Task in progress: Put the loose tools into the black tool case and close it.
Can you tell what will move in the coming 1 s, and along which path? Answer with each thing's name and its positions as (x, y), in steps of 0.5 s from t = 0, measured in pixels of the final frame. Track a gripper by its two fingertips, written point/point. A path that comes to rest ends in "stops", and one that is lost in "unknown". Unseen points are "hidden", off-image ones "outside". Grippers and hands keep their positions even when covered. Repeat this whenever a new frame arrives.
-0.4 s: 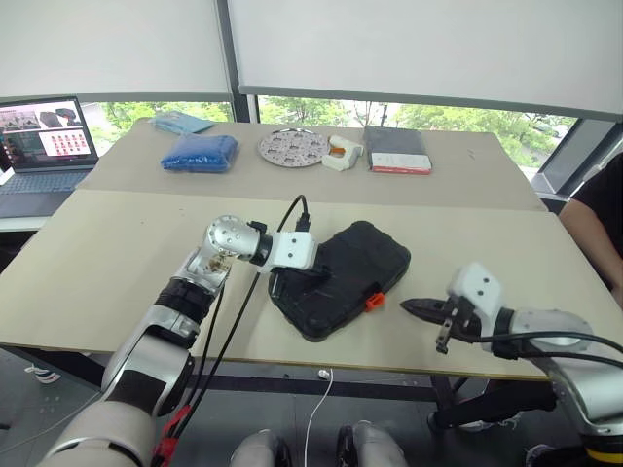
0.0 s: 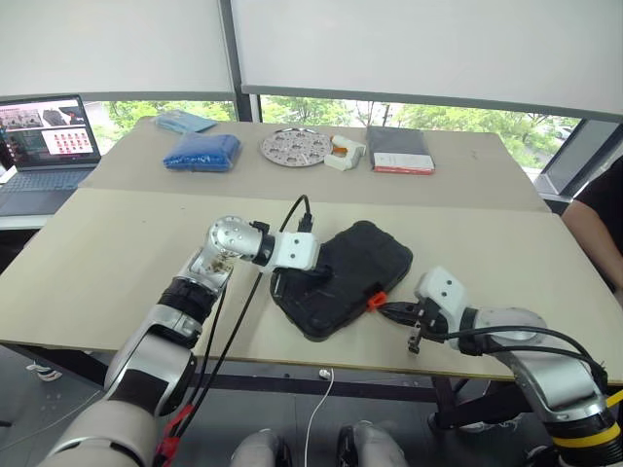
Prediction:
right gripper: (378, 309)/(379, 306) (371, 302)/(372, 299) (369, 293)/(370, 289)

